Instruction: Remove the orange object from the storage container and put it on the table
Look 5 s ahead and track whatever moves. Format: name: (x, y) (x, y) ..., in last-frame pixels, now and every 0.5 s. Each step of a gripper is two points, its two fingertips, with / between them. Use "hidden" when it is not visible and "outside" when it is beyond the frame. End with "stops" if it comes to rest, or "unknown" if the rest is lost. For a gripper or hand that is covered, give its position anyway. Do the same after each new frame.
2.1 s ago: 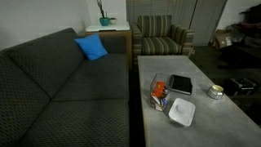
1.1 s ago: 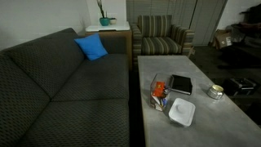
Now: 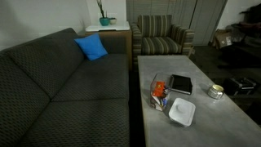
gripper: outside outside outside (190, 3)/(190, 5) (187, 4)/(187, 6) (173, 22)/(175, 26) (169, 44)/(173, 47) (167, 47)/(172, 49) (164, 59)/(169, 63) (168, 74)/(172, 79) (168, 75)/(173, 80)

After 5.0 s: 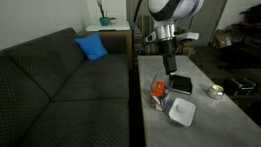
gripper: (168, 75)/(173, 80) (165, 77)/(168, 84) (163, 77)/(166, 85) (165, 83)/(168, 92) (169, 85)/(170, 94) (166, 80)/(166, 89) (166, 80)/(168, 89) (166, 80)/(167, 90) (169, 84)/(168, 94) (174, 87)/(168, 95) (172, 83)/(162, 89)

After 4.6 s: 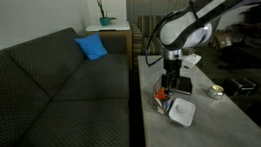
gripper: (174, 87)/(167, 93) (172, 83)/(162, 89) (171, 83)/(161, 88) (172, 84)/(161, 89) (174, 89)/(163, 94) (173, 89)/(162, 94) (173, 87)/(162, 92) (173, 88)/(163, 93) (172, 87)/(166, 95) (168, 85)/(168, 96) (166, 84)/(169, 95)

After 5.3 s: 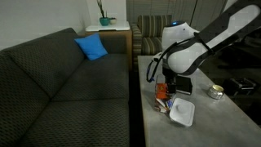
gripper: (167, 83)/(170, 95) (164, 79)/(167, 90) (160, 78)/(162, 89) (160, 81)/(162, 92) (160, 83)/(163, 94) (165, 85)/(168, 96) (167, 86)/(170, 96) (168, 83)/(171, 94) (165, 81)/(167, 92) (163, 83)/(165, 94) (162, 84)/(164, 95)

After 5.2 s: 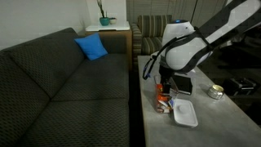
gripper: (162, 84)/(164, 95) (160, 86)/(164, 97) (161, 85)/(167, 96) (159, 81)/(168, 92) (159, 79)/(168, 89) (162, 76)/(167, 86) (162, 82)/(162, 91) (164, 88)/(162, 95) (161, 84)/(158, 91) (162, 82)/(159, 88) (164, 83)/(162, 89)

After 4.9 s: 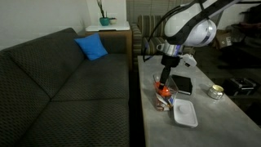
gripper: (164, 83)/(162, 89) (168, 84)/(166, 91) (169, 85)/(165, 91) (170, 87)/(164, 94) (167, 83)/(161, 91) (163, 79)/(157, 88) (166, 82)/(159, 90) (171, 83)/(161, 89) (170, 83)/(159, 89) (170, 85)/(159, 90) (171, 86)/(159, 90)

